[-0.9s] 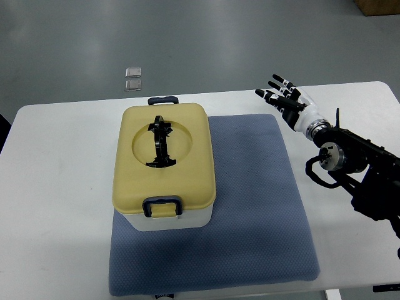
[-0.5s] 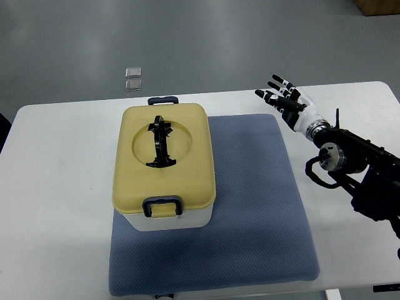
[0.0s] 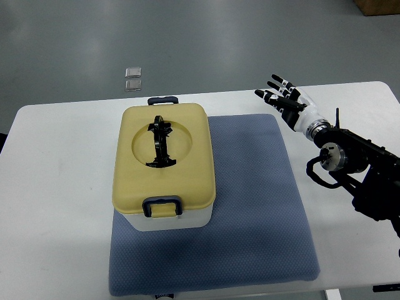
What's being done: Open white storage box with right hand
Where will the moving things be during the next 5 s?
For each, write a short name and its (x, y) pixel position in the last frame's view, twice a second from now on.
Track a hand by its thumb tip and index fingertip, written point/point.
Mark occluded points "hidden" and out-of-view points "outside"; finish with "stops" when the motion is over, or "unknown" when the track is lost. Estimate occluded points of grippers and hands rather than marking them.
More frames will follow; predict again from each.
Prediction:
five-fingered robot hand: (256, 92)/(273, 76) (257, 90)/(274, 74) (247, 83)/(258, 53) (212, 79)/(187, 29) (168, 115)/(111, 79) (148, 141)/(80, 129) (163, 144)/(103, 144) (170, 141)/(119, 146) (172, 140)/(129, 146) (172, 140)/(139, 147) (168, 134)/(149, 142)

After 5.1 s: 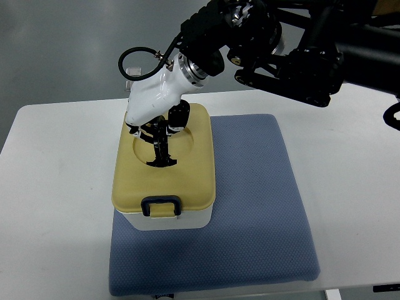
yellow box lid with black handle: (164, 157) (165, 152) (165, 131) (224, 99) (281, 107) (291, 123) (278, 134) (270, 146) (269, 154) stops
five-fingered robot hand: (168, 133)/(151, 141) (162, 126)/(146, 133) (163, 104)/(146, 104) (237, 65)/(220, 63) (290, 75)/(274, 73) (300, 94)/(284, 92) (289, 106)/(275, 105) (283, 121)/(270, 119) (279, 128)/(261, 118) (282, 122)/(250, 96) (265, 83)/(264, 49)

